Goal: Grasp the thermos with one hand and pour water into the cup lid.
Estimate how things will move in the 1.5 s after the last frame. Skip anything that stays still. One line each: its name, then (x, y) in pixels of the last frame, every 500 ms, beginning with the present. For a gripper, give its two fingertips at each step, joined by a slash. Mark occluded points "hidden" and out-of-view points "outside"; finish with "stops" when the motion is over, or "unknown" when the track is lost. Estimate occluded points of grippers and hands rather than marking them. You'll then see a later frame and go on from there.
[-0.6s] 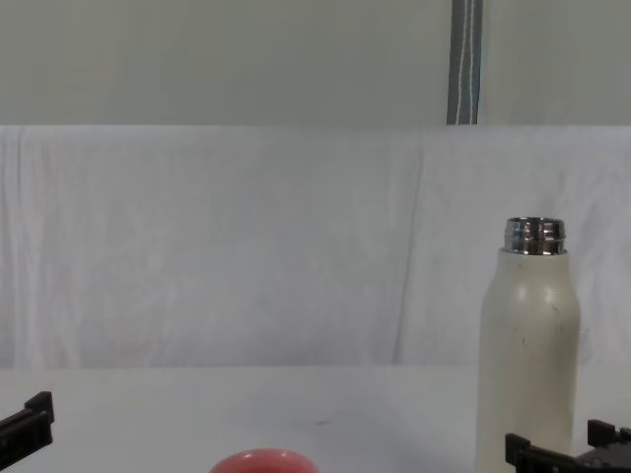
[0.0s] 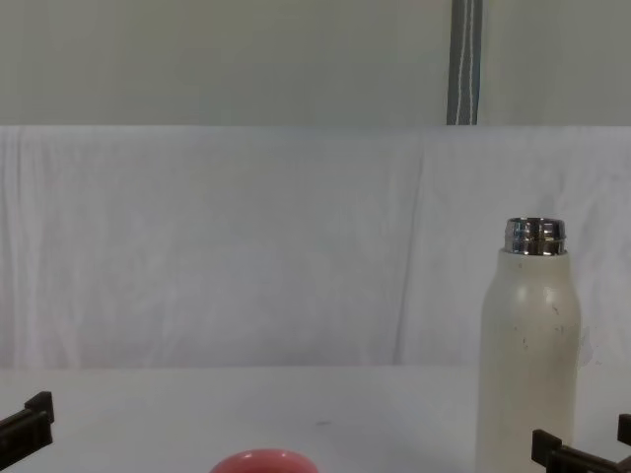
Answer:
robot's right gripper: (532, 432)/(616, 422) (495, 426)/(582, 413) (438, 413)/(528, 386) (454, 425)/(547, 396)

